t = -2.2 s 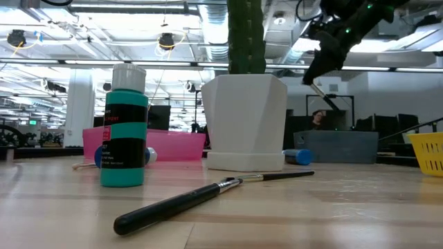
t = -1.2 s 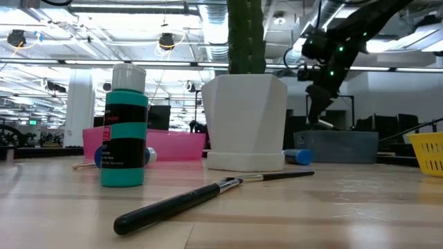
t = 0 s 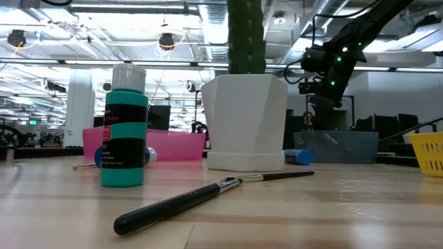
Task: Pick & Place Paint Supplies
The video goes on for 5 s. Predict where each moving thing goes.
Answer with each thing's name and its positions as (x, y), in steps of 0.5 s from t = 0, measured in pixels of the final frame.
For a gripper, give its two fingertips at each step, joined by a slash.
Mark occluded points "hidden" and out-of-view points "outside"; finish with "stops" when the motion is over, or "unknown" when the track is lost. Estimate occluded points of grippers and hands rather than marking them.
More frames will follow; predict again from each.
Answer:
robot's right gripper: (315, 128)/(316, 128) (305, 123)/(307, 122) (306, 138)/(306, 138) (295, 142)/(295, 142) (303, 142)/(303, 142) (308, 140)/(308, 140) (315, 141)/(315, 141) (296, 108)/(296, 108) (288, 114)/(287, 115) (269, 134)/(266, 133) (272, 143)/(270, 142)

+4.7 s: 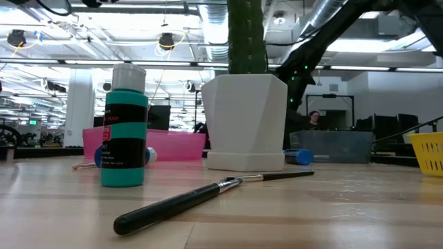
robot's right gripper: (274, 144)/(271, 144) (269, 142)/(266, 141) (269, 143)/(266, 142) (271, 143)/(269, 143) (270, 143)/(267, 142) (275, 155)/(273, 154) (269, 148)/(266, 147) (264, 148)/(261, 147) (264, 158)/(262, 157) (264, 142)/(261, 142) (274, 154)/(270, 153)

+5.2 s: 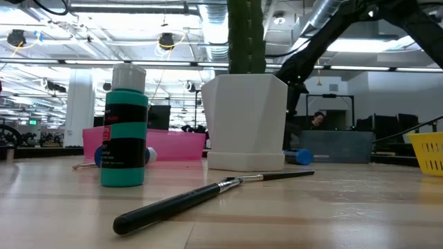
gray plastic bin: (331, 147) (337, 146) (342, 146) (348, 146) (348, 146) (348, 146) (348, 146) (348, 146) (348, 146) (347, 146) (341, 146)
long thin black paintbrush: hidden hidden hidden hidden hidden hidden (316, 93) (359, 88) (396, 99) (411, 120) (393, 133)
robot's right gripper: (272, 156)/(268, 154) (272, 157)/(268, 156) (270, 157)/(267, 155) (270, 157)/(269, 157) (269, 154)/(269, 154) (268, 108)/(268, 108) (292, 89)/(292, 90) (326, 92)/(325, 92) (372, 112)/(372, 112) (384, 134)/(383, 135) (362, 147)/(362, 147)

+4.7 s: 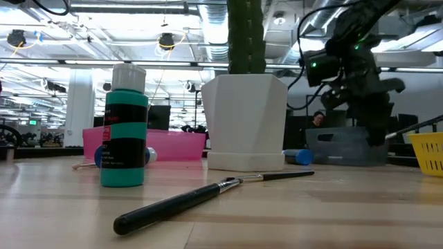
gray plastic bin: (347, 146) (336, 147) (330, 147) stops
long thin black paintbrush: (413, 128) (381, 137) (360, 140) (343, 140) (336, 116) (329, 113) (324, 126) (321, 138) (321, 140) (325, 143) (325, 143)
robot's right gripper: (380, 143)/(379, 143) (350, 145)/(350, 145) (330, 142)/(330, 142) (317, 139)/(317, 139) (310, 120)/(310, 120) (293, 82)/(293, 82) (297, 113)/(296, 113) (300, 135)/(300, 135) (303, 136)/(303, 136) (308, 137)/(307, 137) (309, 138)/(308, 138)

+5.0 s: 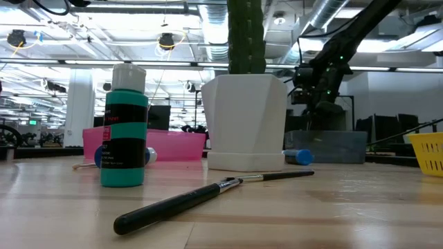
blue paint bottle: (296, 156) (296, 156) (296, 156) (296, 156) (296, 156) (296, 156) (296, 156) (297, 156) (298, 156) (309, 129) hidden
robot's right gripper: (309, 138)/(308, 138) (307, 137)/(306, 137) (304, 127)/(303, 127) (297, 90)/(299, 92) (294, 103)/(299, 106) (295, 126)/(310, 129) (298, 154)/(314, 152) (298, 161)/(314, 159) (305, 160)/(312, 159) (321, 132)/(327, 131) (351, 99)/(354, 104)

